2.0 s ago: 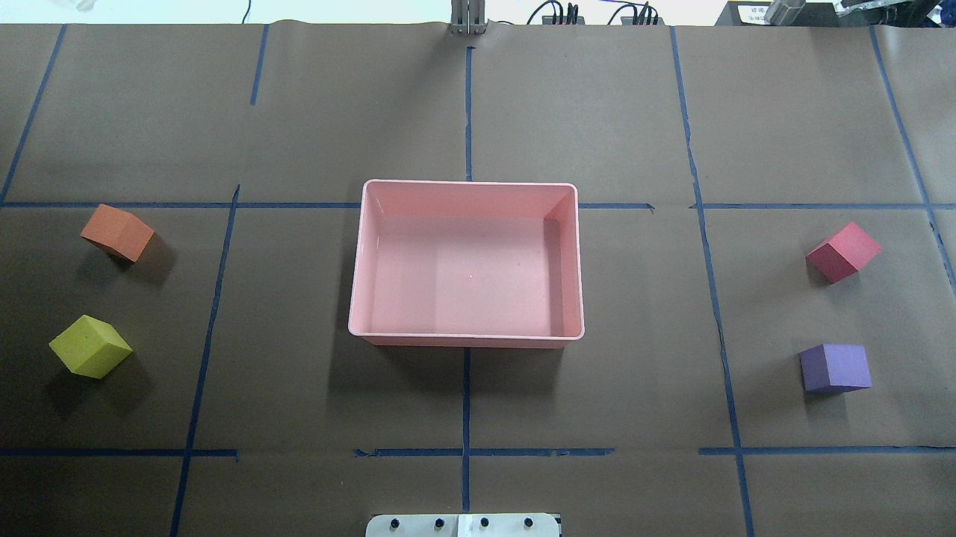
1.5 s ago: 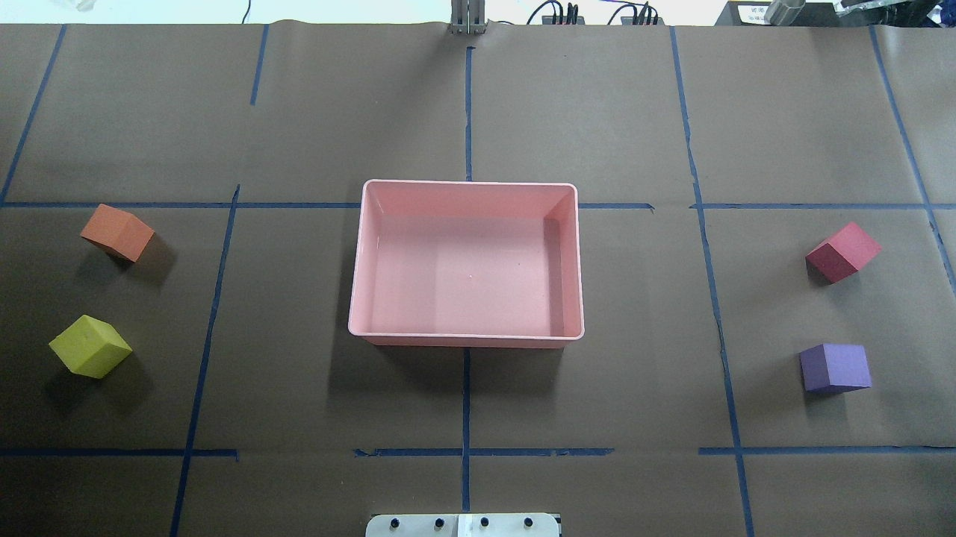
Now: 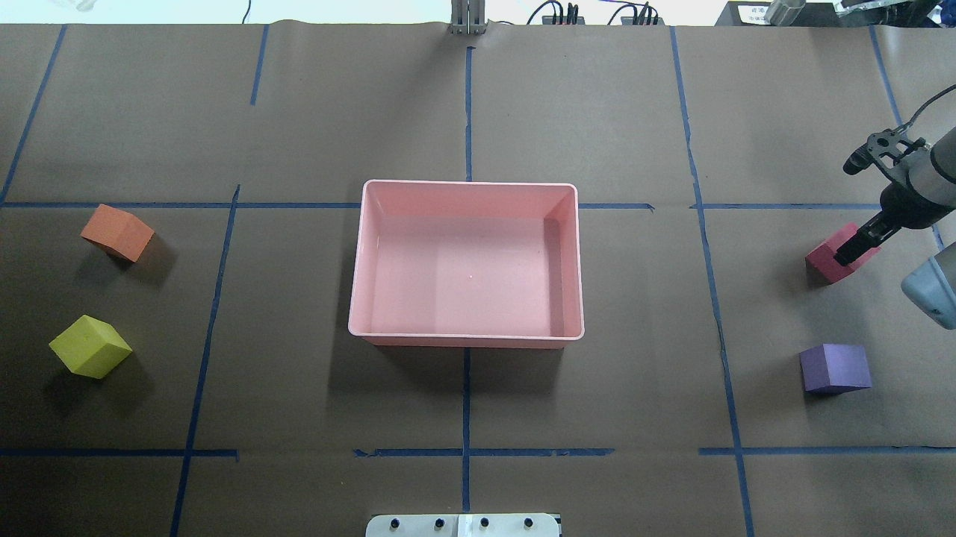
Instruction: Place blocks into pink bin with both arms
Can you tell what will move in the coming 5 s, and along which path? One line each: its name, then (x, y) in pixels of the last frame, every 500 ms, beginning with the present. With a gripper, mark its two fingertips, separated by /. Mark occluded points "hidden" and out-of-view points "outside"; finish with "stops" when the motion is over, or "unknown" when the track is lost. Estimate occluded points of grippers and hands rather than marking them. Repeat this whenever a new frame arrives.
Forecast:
red block: (842, 252) (842, 251) (835, 251) (779, 233) (699, 207) (633, 191) (482, 286) (495, 281) (503, 277) stops
robot's left gripper: outside outside outside outside outside outside outside outside/(27, 236) (29, 190)/(76, 209) (78, 214)/(123, 228) (100, 236)/(143, 251)
robot's right gripper: (841, 260)/(877, 233) (830, 262)/(867, 237) (826, 264)/(853, 249) (790, 239)/(820, 227) (669, 194)/(708, 193) (526, 212)/(570, 220) (454, 259)/(507, 270) (491, 223)/(556, 227) (608, 164)/(672, 162) (692, 160)/(752, 150) (708, 167)/(768, 156)

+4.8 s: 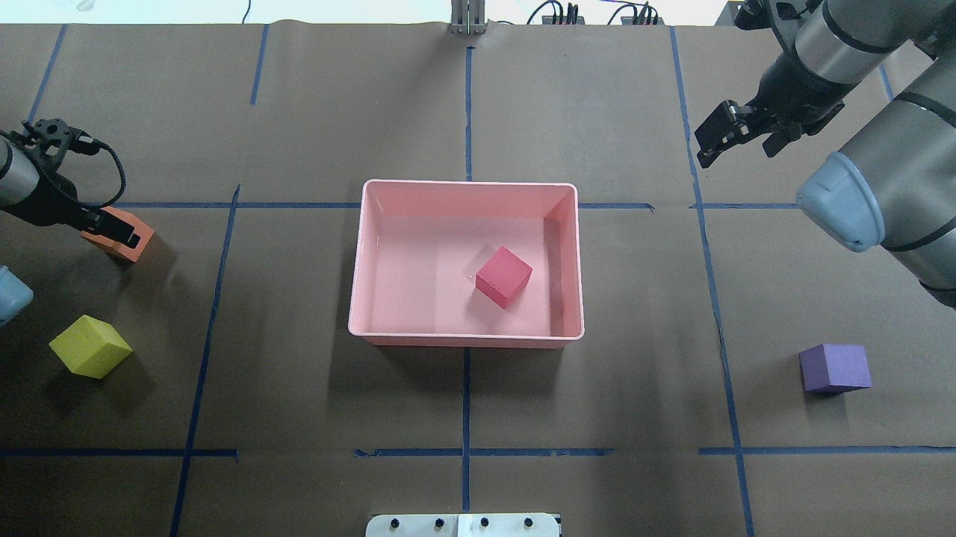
orange block: (118, 233) (127, 234) (152, 210) (214, 163) (333, 246) (396, 298) (410, 280) hidden hidden hidden hidden
robot's left gripper: (94, 231)/(138, 246) (113, 242)/(147, 255) (140, 221)/(170, 229) (205, 185)/(241, 188) (323, 255)/(362, 258) (386, 320)/(432, 324) (385, 319)/(449, 323) (380, 310)/(445, 314) stops
robot's right gripper: (704, 164)/(764, 154) (717, 174)/(777, 163) (761, 188)/(818, 172) (867, 227)/(920, 202) (926, 279)/outside (872, 309)/(929, 300) (849, 330)/(906, 322) (846, 352)/(904, 345) (826, 366)/(882, 359) (819, 379)/(871, 371) (813, 380)/(848, 374)

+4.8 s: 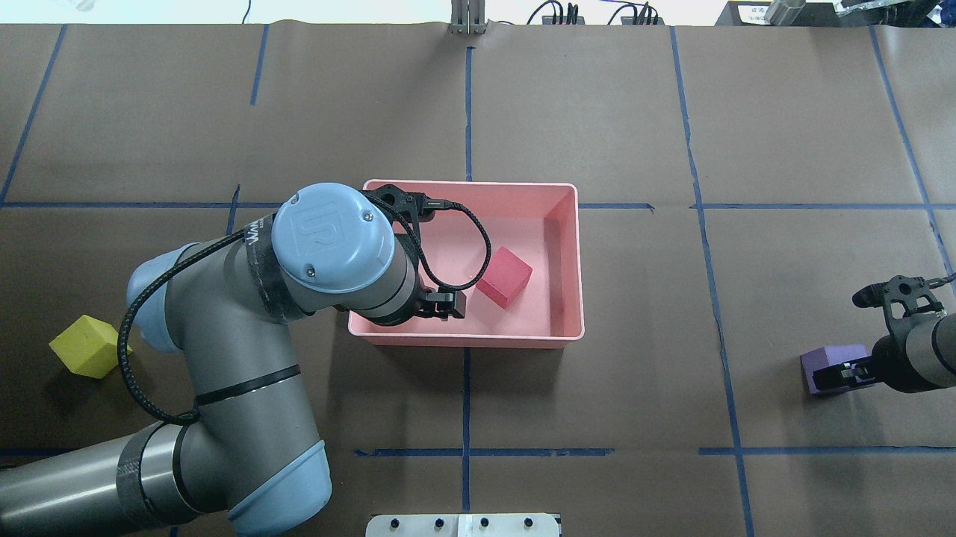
purple block: (836, 368) (788, 342) (739, 316) (647, 286) (556, 273) (506, 301) (490, 310) stops
yellow block: (90, 346) hidden hidden hidden (90, 346) (90, 346) (90, 346) (90, 346) (91, 347) (96, 350) (117, 335)
robot's left gripper: (377, 308)/(442, 313) (349, 292)/(413, 303) (267, 255)/(325, 278) (174, 230)/(228, 260) (117, 253)/(165, 284) (78, 282)/(121, 315) (61, 296)/(101, 328) (60, 306)/(100, 336) (68, 334)/(106, 363) (72, 348)/(110, 376) (87, 354)/(112, 372)
robot's right gripper: (819, 382)/(856, 376) (780, 365)/(814, 358) (696, 320)/(732, 314) (577, 273)/(620, 274) (490, 283)/(532, 293) (459, 291)/(523, 307) (494, 267)/(561, 277) (510, 268)/(578, 277) (518, 272)/(585, 280) (522, 275)/(588, 283) (527, 269)/(594, 274)

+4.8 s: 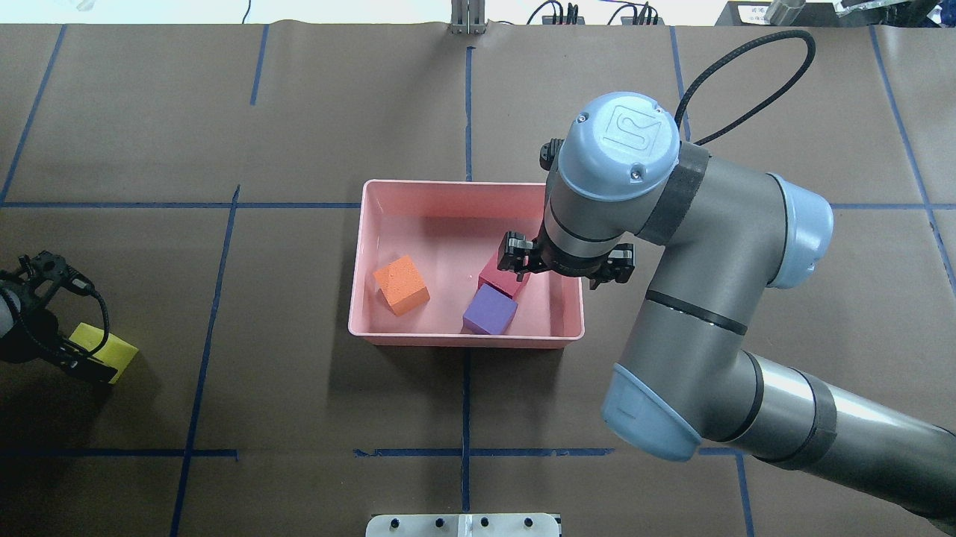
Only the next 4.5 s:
yellow block: (99, 352) (153, 302) (208, 252) (270, 220) (344, 224) (417, 227) (436, 231) stops
robot's left gripper: (79, 352)/(110, 375) (99, 336)/(123, 350) (151, 268)/(182, 278) (275, 233)/(314, 236) (403, 245)/(445, 245) (400, 241)/(465, 242) (307, 210)/(368, 223) (125, 145)/(178, 169) outside outside
robot's right gripper: (524, 274)/(590, 281) (543, 242)/(611, 245) (610, 199)/(677, 194) (722, 171)/(786, 157) (849, 167)/(906, 145) (895, 176)/(951, 150) outside outside outside outside

